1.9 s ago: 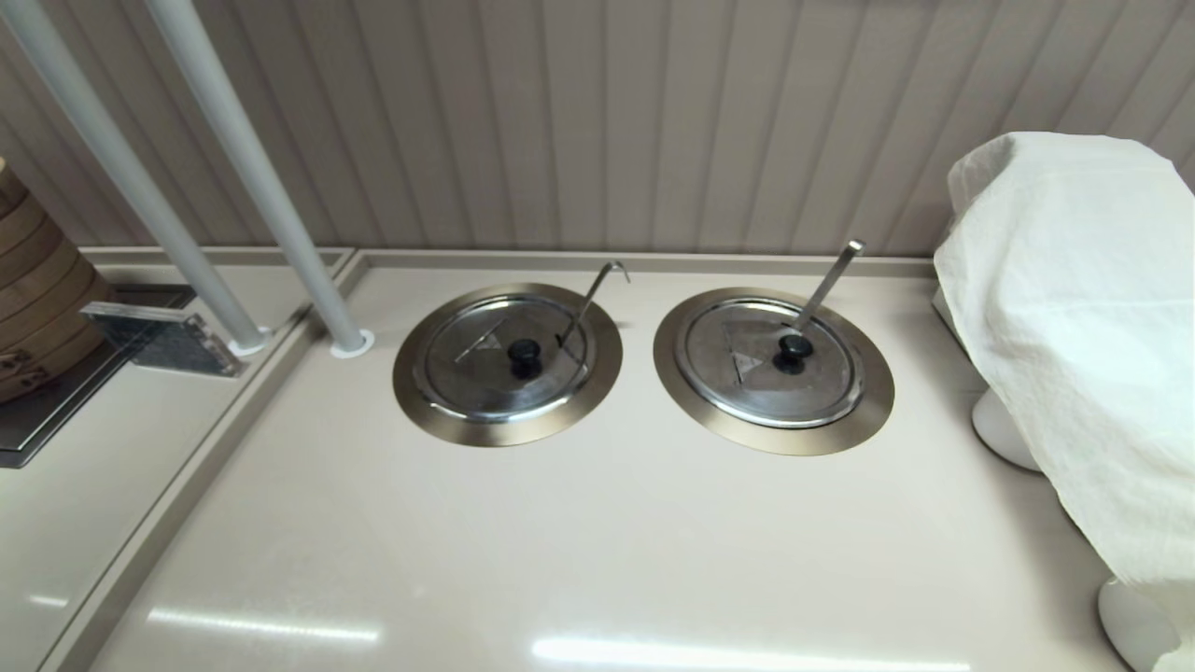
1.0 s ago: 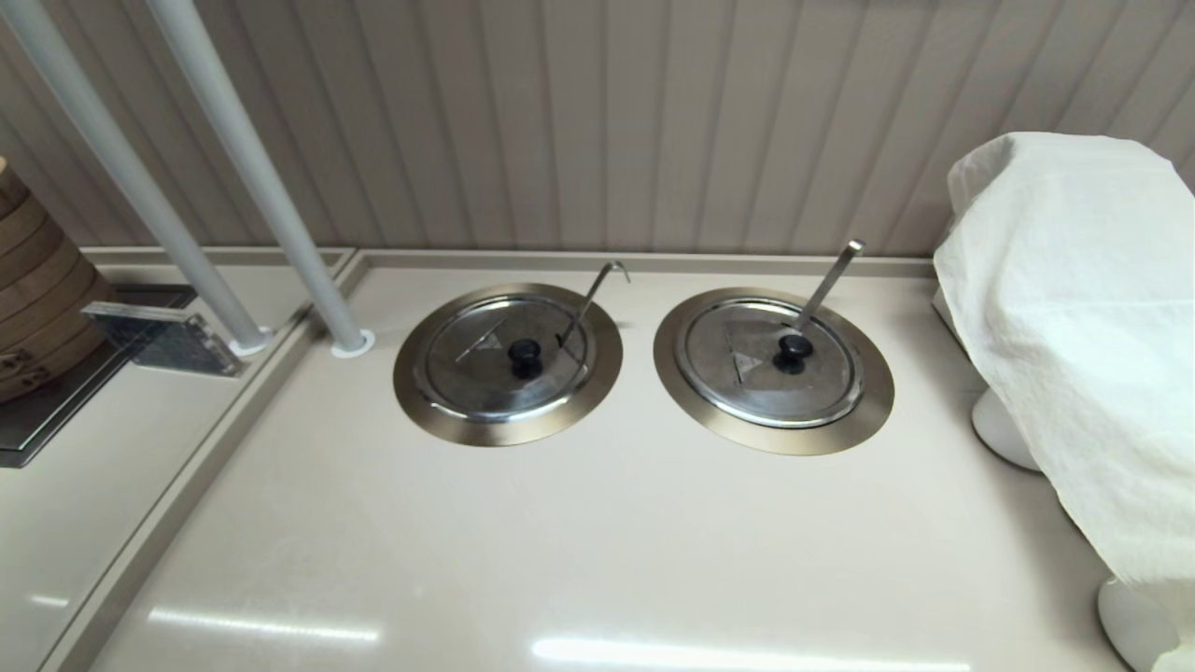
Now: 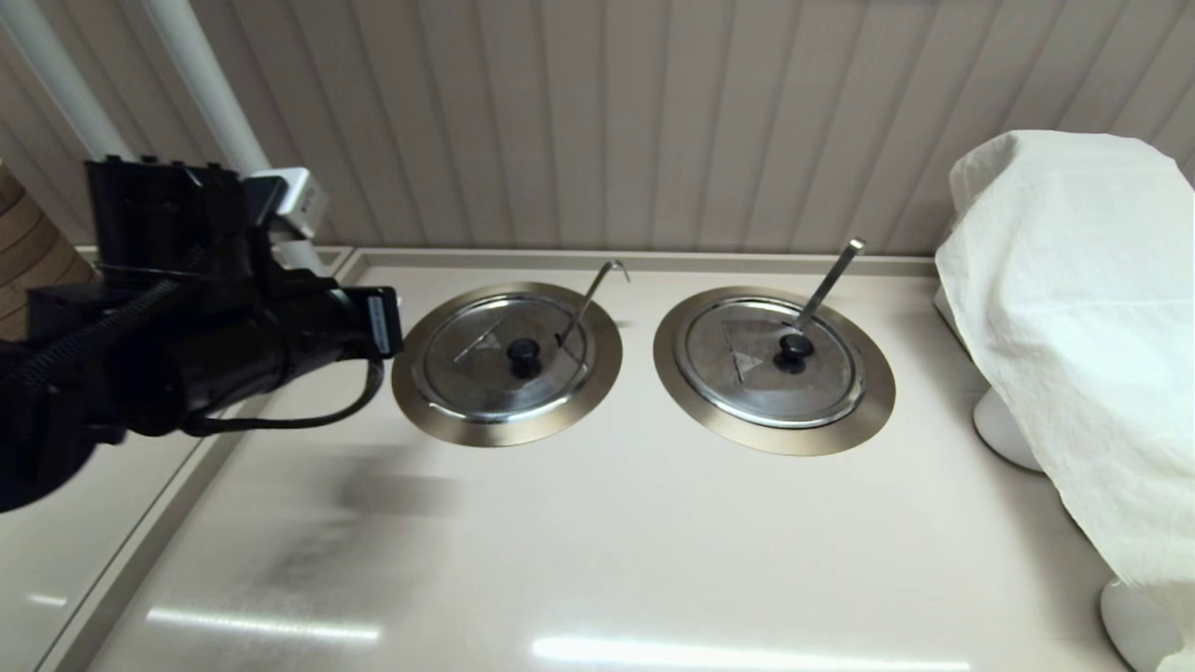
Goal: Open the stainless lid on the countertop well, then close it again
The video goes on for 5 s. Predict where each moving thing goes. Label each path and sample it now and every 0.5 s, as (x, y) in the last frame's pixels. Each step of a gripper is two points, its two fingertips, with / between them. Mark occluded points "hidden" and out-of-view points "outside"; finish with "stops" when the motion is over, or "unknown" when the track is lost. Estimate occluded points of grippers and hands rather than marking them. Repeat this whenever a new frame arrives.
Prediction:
robot's left gripper: (384, 303)/(388, 303) (457, 327)/(460, 328) (481, 330)/(484, 330) (470, 336)/(504, 336) (467, 335)/(530, 332) (474, 355)/(546, 354) (474, 364)/(549, 364) (468, 357)/(545, 358) (466, 362)/(543, 365) (459, 357)/(536, 360) (454, 346)/(532, 346)

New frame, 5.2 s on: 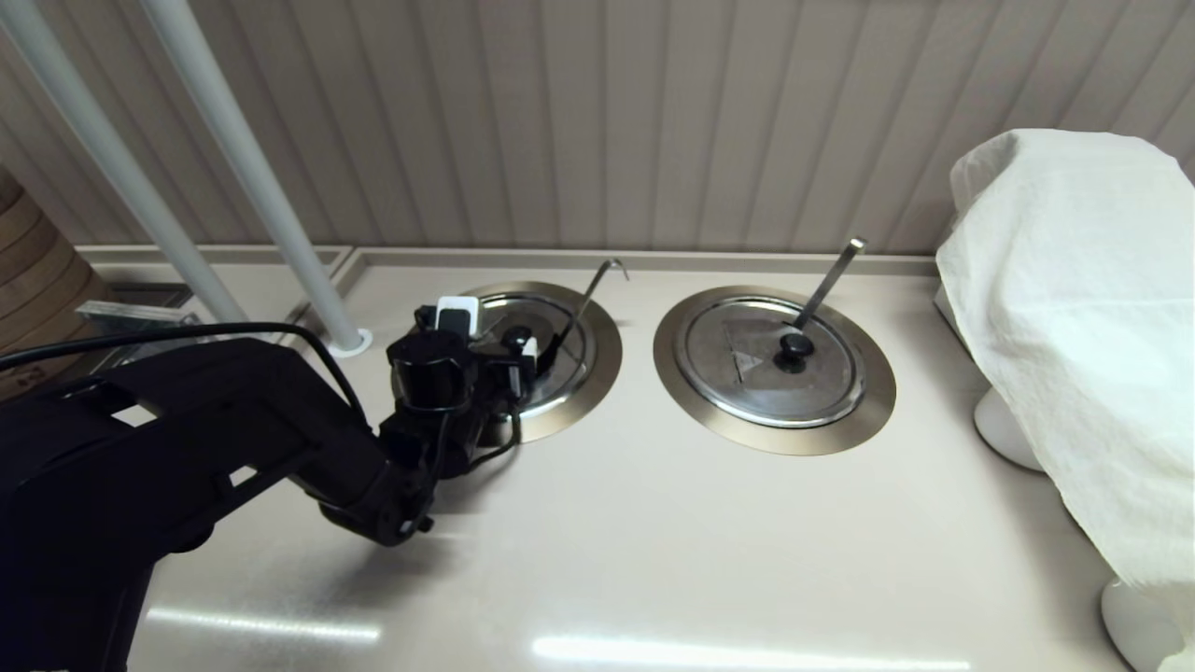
robot's left gripper: (449, 342)/(527, 342) (427, 325)/(507, 322) (399, 306)/(481, 300) (382, 305)/(464, 297) (424, 312)/(495, 316) (449, 338)/(516, 361) (464, 344)/(531, 367) (468, 351)/(535, 372) (459, 341)/(527, 359) (457, 338)/(526, 356) (463, 347)/(531, 367)

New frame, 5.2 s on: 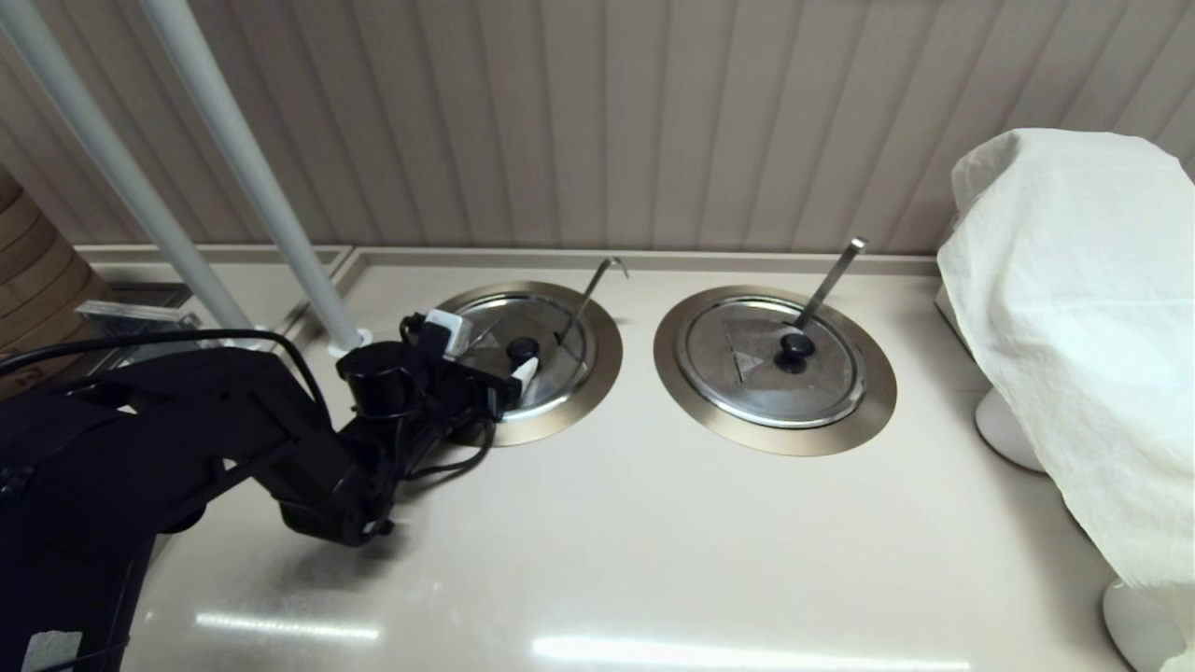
hinged stainless lid with black knob: (510, 351) (507, 344) (503, 337) (492, 330) (483, 326) (476, 323) (468, 321) (458, 321) (448, 321) stops
robot's left gripper: (460, 342)/(529, 361) (453, 329)/(524, 346) (439, 315)/(511, 329) (415, 299)/(489, 310) (395, 295)/(469, 303) (390, 297)/(464, 305) (376, 297)/(450, 303) (353, 283)/(429, 288) (319, 244)/(402, 245) (378, 259)/(459, 263) (423, 275)/(506, 283)

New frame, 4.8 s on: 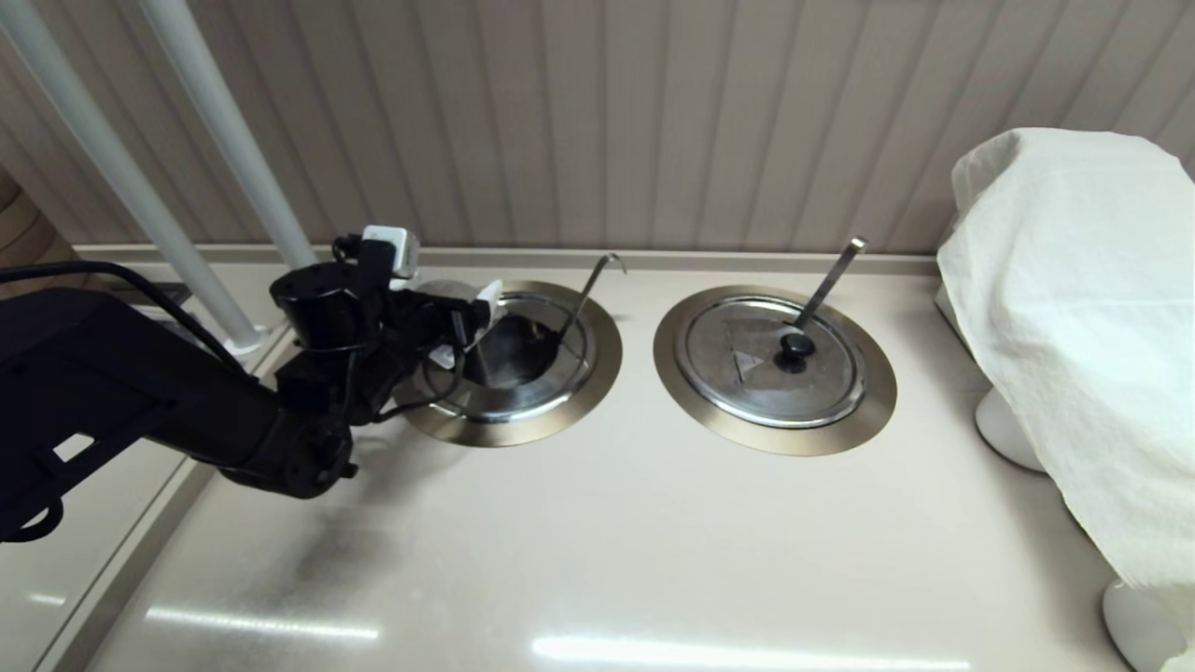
steel ladle with hooked handle: (579, 308) (579, 308) (579, 308) (579, 308) (579, 308) (579, 308) (575, 307) (563, 301) (543, 290) (521, 277) (497, 262)
robot's left gripper: (412, 276)/(493, 282) (451, 273)/(534, 285) (485, 261)/(563, 276) (507, 278)/(581, 293) (521, 296)/(593, 312) (534, 296)/(604, 309) (544, 299)/(596, 306) (566, 296)/(571, 296) (556, 289)/(561, 290) (485, 238)/(489, 238) (485, 234)/(489, 234)

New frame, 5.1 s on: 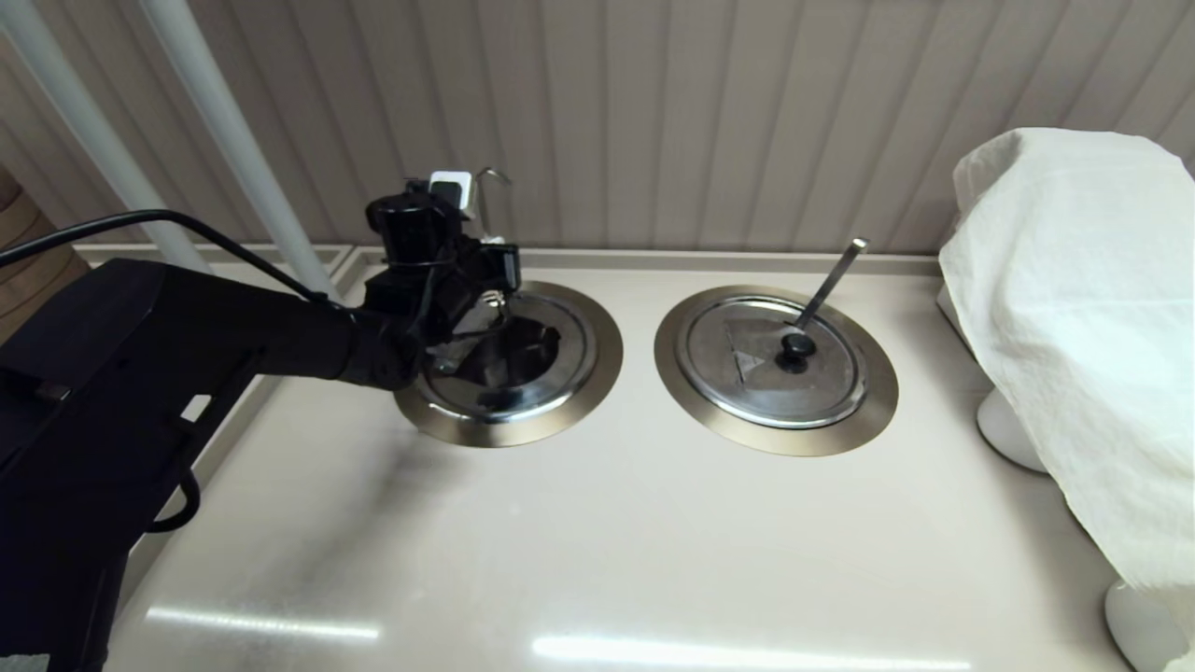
steel ladle with hooked handle: (491, 258) (516, 263) (517, 261) (504, 274) (497, 280) (498, 276) (499, 277) (503, 288) (517, 274) stops
robot's left gripper: (494, 239)/(498, 239) (513, 257)/(516, 257) (516, 244)/(520, 244) (491, 252)/(495, 253) (511, 271)/(515, 272) (523, 255)/(527, 255) (490, 259)/(494, 260) (505, 279)/(508, 279) (519, 258)/(523, 259) (505, 260)/(508, 261) (512, 269)/(516, 269)

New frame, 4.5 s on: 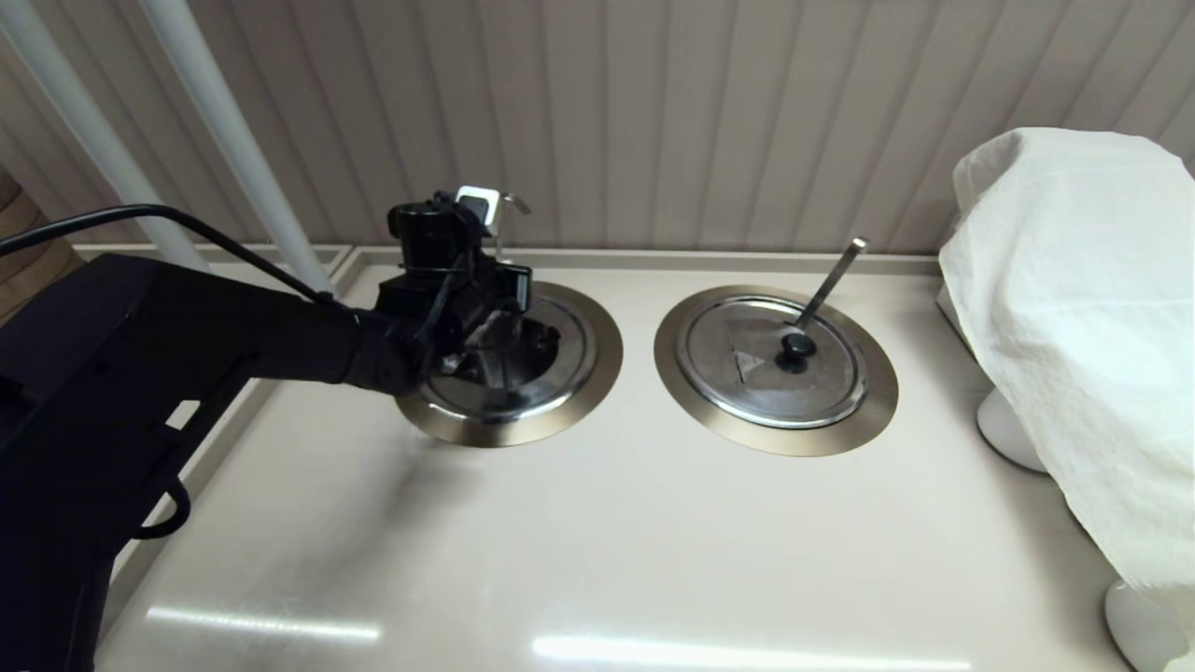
steel ladle with hooked handle: (502, 278) (511, 280) (516, 273) (522, 265) (534, 271) (547, 287) (547, 286) (548, 288) (564, 295) stops
robot's left gripper: (504, 261)/(507, 262) (515, 269)/(519, 270) (520, 249)/(524, 250) (523, 249)/(526, 249) (534, 256)/(538, 256) (549, 275)/(552, 276) (547, 269)/(551, 270) (544, 271)/(552, 273) (522, 268)/(572, 275) (510, 302)/(577, 321) (407, 283)/(483, 303)

